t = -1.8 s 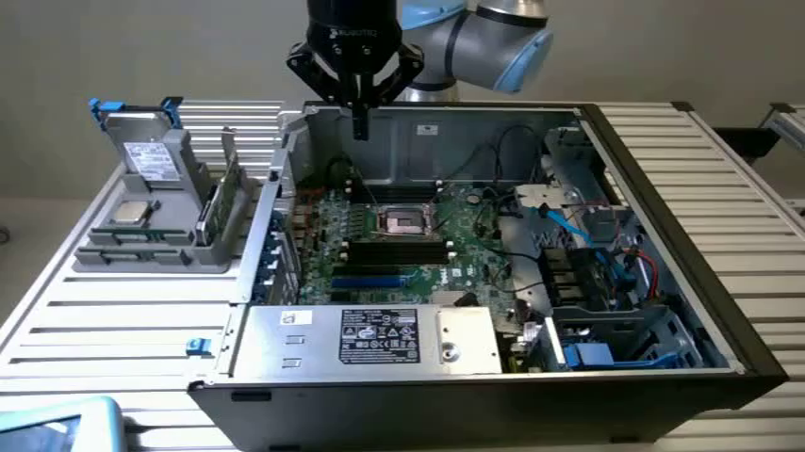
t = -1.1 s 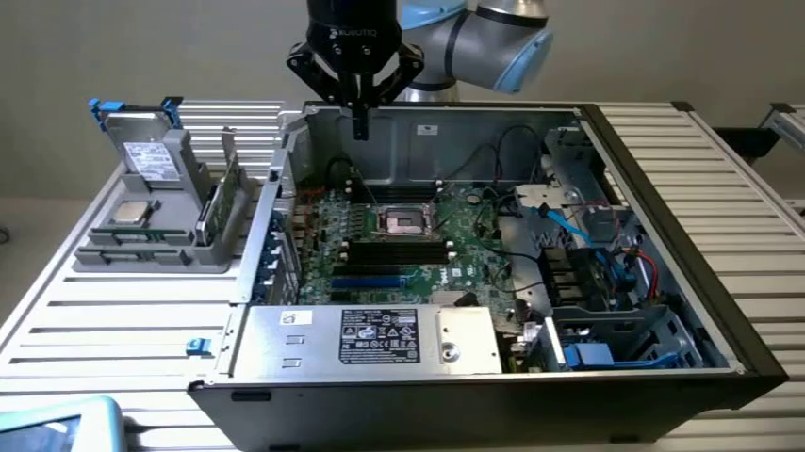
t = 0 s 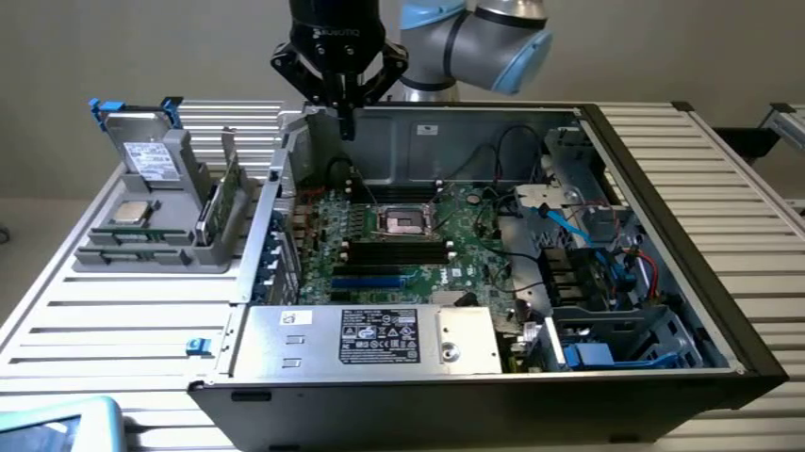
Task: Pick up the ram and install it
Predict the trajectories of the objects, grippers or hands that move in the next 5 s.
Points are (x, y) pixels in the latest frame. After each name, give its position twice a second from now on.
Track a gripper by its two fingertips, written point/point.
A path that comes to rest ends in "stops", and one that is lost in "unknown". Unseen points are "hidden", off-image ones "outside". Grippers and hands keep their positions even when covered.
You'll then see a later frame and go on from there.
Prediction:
gripper: (346, 133)/(345, 133) (326, 133)/(325, 133) (305, 133)/(305, 133) (284, 134)/(283, 134) (263, 134)/(262, 134) (242, 134)/(241, 134) (221, 134)/(220, 134) (200, 134)/(199, 134) (179, 134)/(178, 134) (157, 134)/(156, 134) (136, 134)/(135, 134)

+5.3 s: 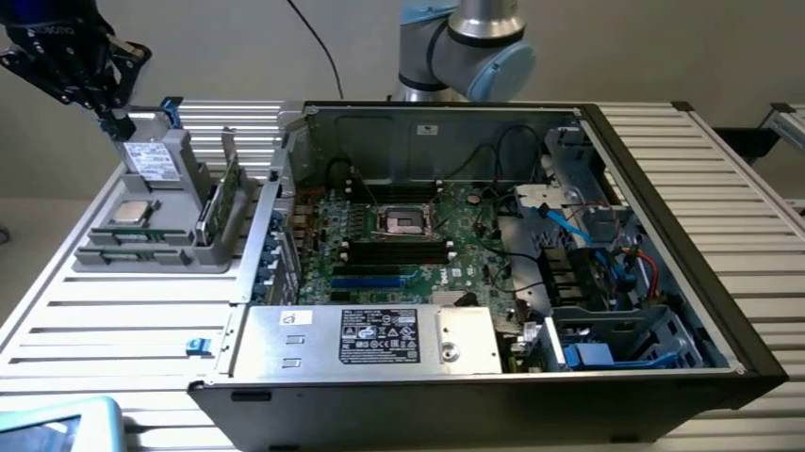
gripper: (122, 135)/(121, 135) (100, 135)/(99, 135) (79, 135)/(78, 135) (65, 133)/(64, 133) (64, 127)/(63, 127) stops

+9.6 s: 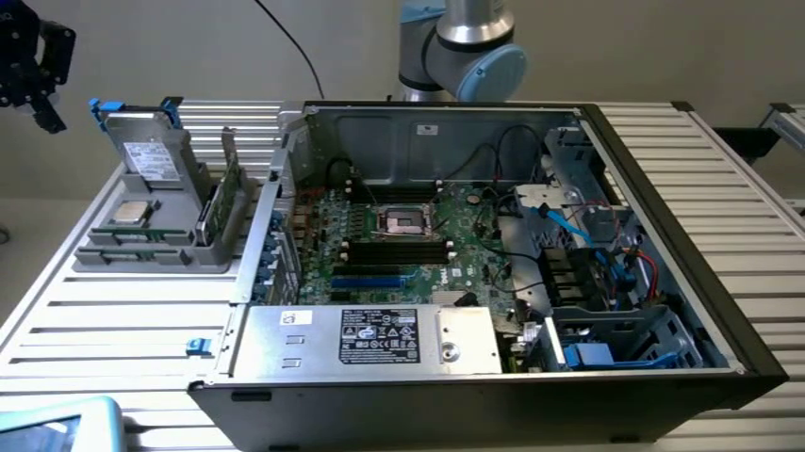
gripper: (55, 127)/(54, 128) (54, 128)/(53, 128) (52, 129)/(51, 130) (52, 130)/(52, 131) (53, 131)/(53, 131) (54, 131)/(53, 132) (54, 131)/(53, 132) (60, 127)/(46, 137) (66, 127)/(45, 143) (73, 134)/(54, 150) (81, 140)/(62, 157)

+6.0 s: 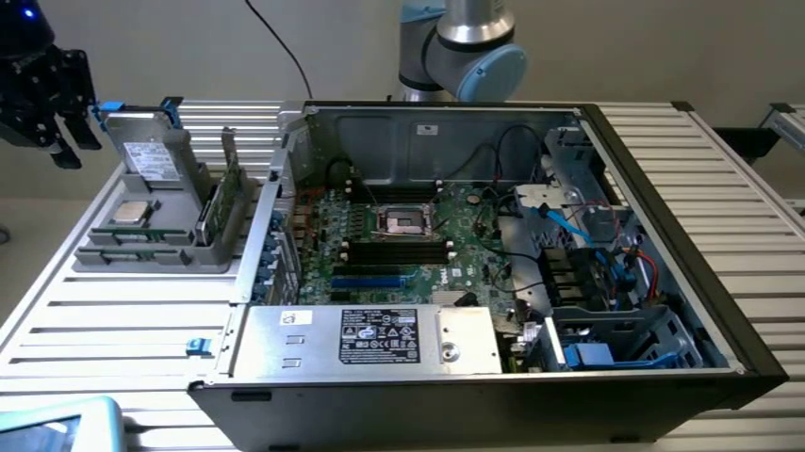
gripper: (89, 148)/(72, 166) (91, 152)/(74, 169) (95, 158)/(79, 175) (101, 164)/(84, 181) (104, 170)/(89, 188) (108, 176)/(92, 194) (111, 182)/(95, 200) (113, 189)/(98, 207) (116, 196)/(101, 213) (121, 201)/(107, 218) (125, 206)/(111, 224)

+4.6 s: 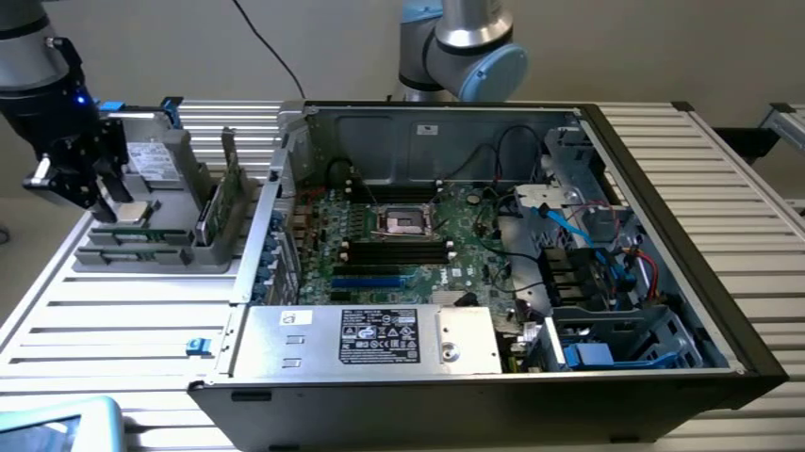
gripper: (122, 202)/(108, 219) (125, 207)/(111, 225) (128, 214)/(115, 232) (133, 221)/(119, 239) (136, 227)/(123, 245) (140, 232)/(127, 250) (143, 236)/(131, 254) (146, 241)/(133, 259) stops

